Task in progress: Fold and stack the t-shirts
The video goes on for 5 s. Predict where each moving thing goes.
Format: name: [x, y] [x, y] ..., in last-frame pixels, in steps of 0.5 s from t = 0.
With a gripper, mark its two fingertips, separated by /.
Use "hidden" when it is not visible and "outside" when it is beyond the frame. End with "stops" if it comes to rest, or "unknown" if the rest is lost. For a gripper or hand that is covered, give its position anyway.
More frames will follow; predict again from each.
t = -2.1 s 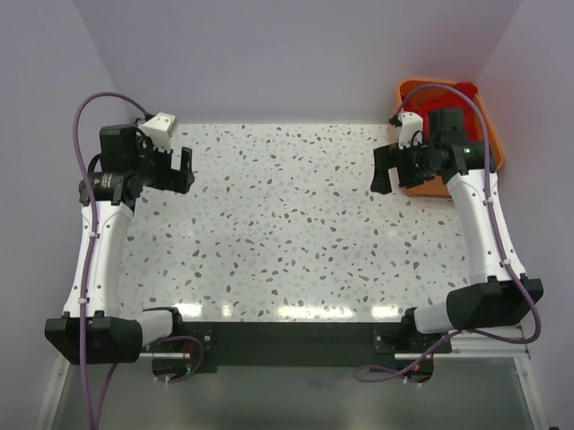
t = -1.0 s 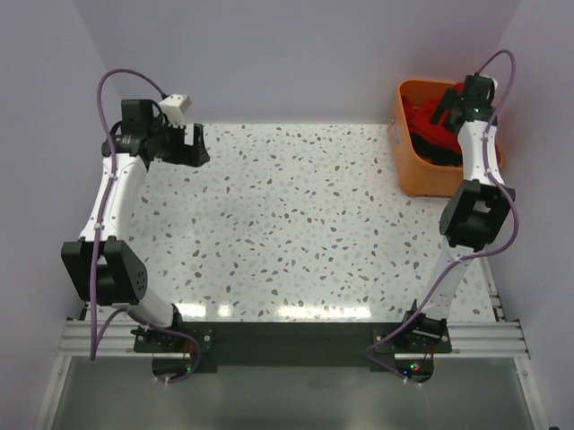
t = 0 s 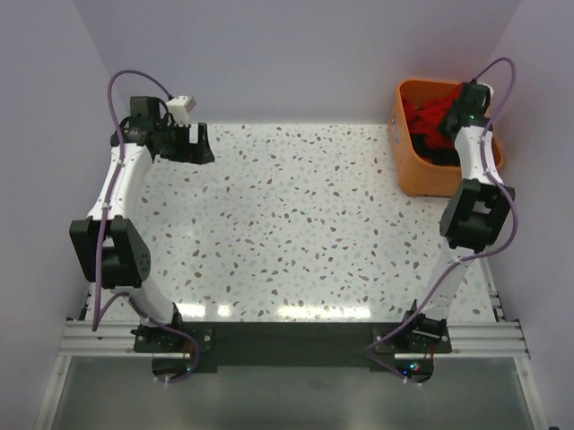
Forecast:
red t-shirt: [440, 116] [443, 108] [455, 62] [360, 98] [282, 216] [279, 220] [279, 219] [279, 218] [273, 182] [265, 138] [267, 187]
robot's left gripper: [188, 155]/[214, 158] [185, 152]/[212, 155] [174, 149]/[202, 150] [156, 141]/[184, 142] [190, 183]/[210, 201] [231, 256]/[233, 279] [245, 278]/[240, 302] [239, 268]/[239, 268] [200, 146]/[200, 146] [166, 93]/[166, 93] [187, 203]/[187, 203]
robot's right gripper: [445, 131]/[445, 131] [465, 89]/[465, 89] [491, 3]/[492, 3] [362, 61]/[364, 60] [335, 186]/[356, 170] [324, 230]/[336, 218] [318, 232]/[329, 222] [321, 229]/[326, 226] [330, 153]/[330, 153] [350, 111]/[350, 111] [348, 228]/[356, 205]

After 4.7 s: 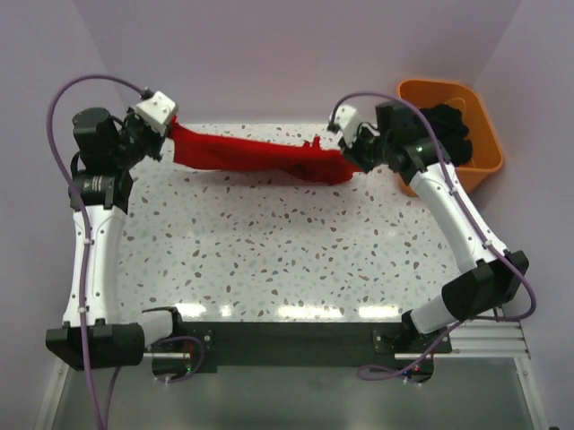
red t-shirt: [265, 158] [269, 203] [267, 205] [268, 205] [268, 204] [271, 199] [275, 193] [278, 187] [291, 182] [304, 186] [300, 195]
robot's left gripper: [170, 123]/[170, 123] [185, 212]/[185, 212] [179, 207]/[179, 207] [182, 205]/[182, 205] [183, 202]/[183, 202] [183, 199]/[183, 199] [182, 186]/[182, 186] [177, 158]/[177, 158] [142, 97]/[143, 97] [76, 110]/[76, 110] [136, 123]/[136, 123]
robot's right gripper: [346, 158]/[347, 157] [354, 225]/[363, 207] [347, 226]/[355, 213] [324, 215]/[329, 209] [325, 218]/[329, 214] [327, 211]/[327, 211] [337, 181]/[337, 181] [343, 146]/[343, 146] [397, 44]/[397, 44] [533, 7]/[533, 7] [403, 32]/[403, 32]

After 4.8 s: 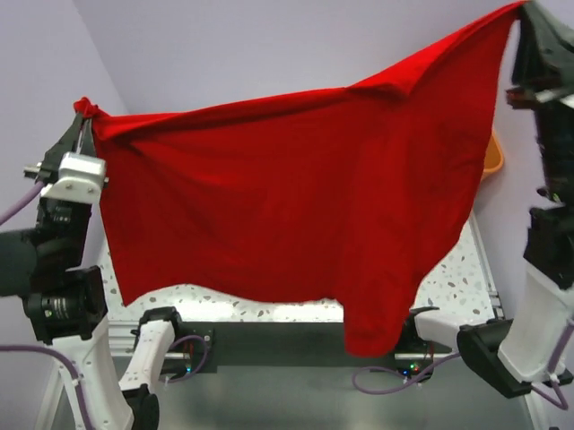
red t-shirt: [311, 188] [287, 203] [266, 216] [265, 216] [264, 216] [267, 214] [279, 211] [279, 211] [279, 210] [280, 207] [282, 205]
robot's left gripper: [86, 106]/[86, 106] [174, 158]/[174, 158] [188, 152]/[188, 152] [162, 147]/[177, 150] [168, 173]/[182, 179] [168, 200]/[181, 203] [169, 222]/[181, 224] [182, 134]/[189, 135] [203, 142]/[206, 142] [187, 136]/[198, 137] [170, 133]/[186, 142]
robot's right gripper: outside [339, 110]/[339, 110] [317, 120]/[317, 119] [320, 129]/[337, 111] [346, 165]/[353, 160] [354, 185]/[360, 182] [363, 182]/[370, 176] [358, 176]/[363, 173] [358, 192]/[363, 189] [362, 186]/[367, 182] [356, 176]/[365, 168]

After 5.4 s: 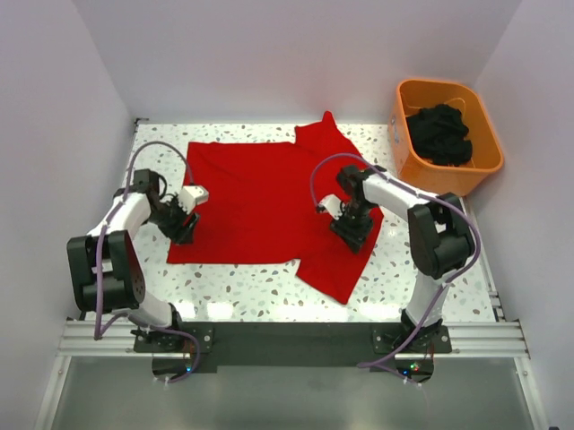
robot's left gripper: [184, 231]/[193, 241] [177, 249]/[186, 261] [178, 246]/[188, 261] [174, 248]/[185, 262] [174, 246]/[184, 260] [173, 243]/[184, 257] [175, 246]/[180, 258] [175, 254]/[176, 266] [177, 262]/[177, 269] [176, 261]/[176, 261] [173, 259]/[173, 259]
robot's right gripper: [355, 253]/[360, 245] [361, 260]/[367, 248] [353, 293]/[354, 274] [351, 294]/[351, 277] [363, 275]/[364, 260] [364, 270]/[365, 258] [365, 262]/[365, 262] [367, 261]/[367, 261] [367, 262]/[367, 262] [368, 264]/[368, 264] [375, 261]/[375, 261]

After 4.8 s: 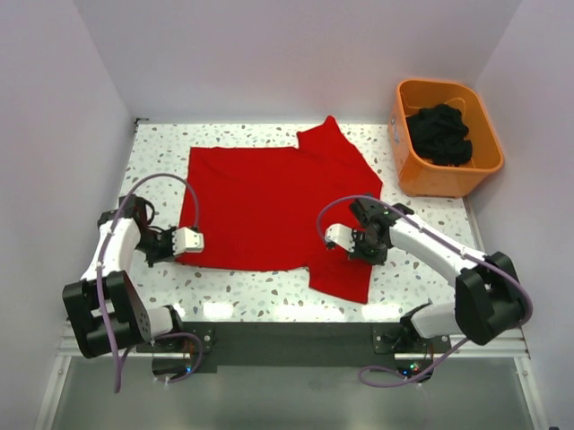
red t-shirt: [285, 211] [285, 204] [286, 197] [286, 193] [287, 191] [287, 190] [287, 190] [287, 190] [287, 190] [286, 191] [281, 195]
robot's left gripper: [174, 260]/[174, 260] [173, 237]/[173, 237] [174, 220]/[174, 220] [176, 214]/[176, 214] [178, 209]/[178, 209] [181, 211]/[181, 211] [177, 206]/[181, 212] [168, 219]/[182, 227] [172, 225]/[182, 229] [180, 228]/[180, 228] [172, 237]/[172, 237]
robot's right gripper: [371, 263]/[371, 263] [376, 244]/[376, 244] [370, 223]/[370, 223] [369, 215]/[369, 215] [370, 207]/[370, 207] [368, 208]/[368, 208] [367, 208]/[369, 199] [381, 227]/[390, 221] [376, 229]/[384, 225] [378, 231]/[385, 227] [377, 241]/[377, 241]

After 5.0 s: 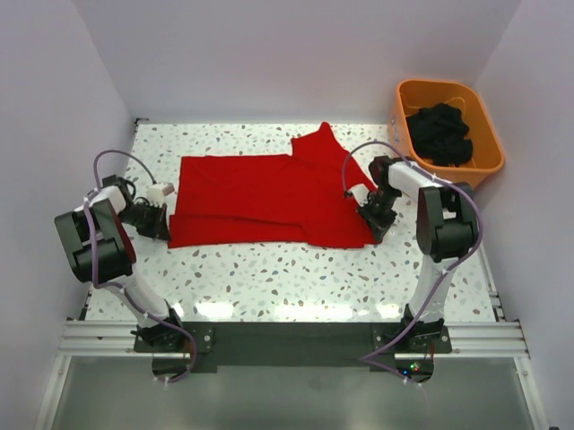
robot's left gripper: [170, 239]/[170, 239] [160, 242]/[167, 244] [246, 215]/[247, 231] [297, 239]/[293, 254] [307, 246]/[301, 259] [309, 252]/[304, 261] [307, 252]/[307, 252] [305, 232]/[305, 232] [304, 217]/[303, 225] [308, 234]/[304, 248] [308, 243]/[306, 249]
robot's right gripper: [377, 241]/[377, 241] [373, 248]/[378, 244] [363, 242]/[368, 239] [356, 256]/[363, 255] [354, 257]/[358, 256] [356, 258]/[356, 258] [354, 254]/[354, 254] [350, 239]/[350, 239] [346, 223]/[346, 223] stops

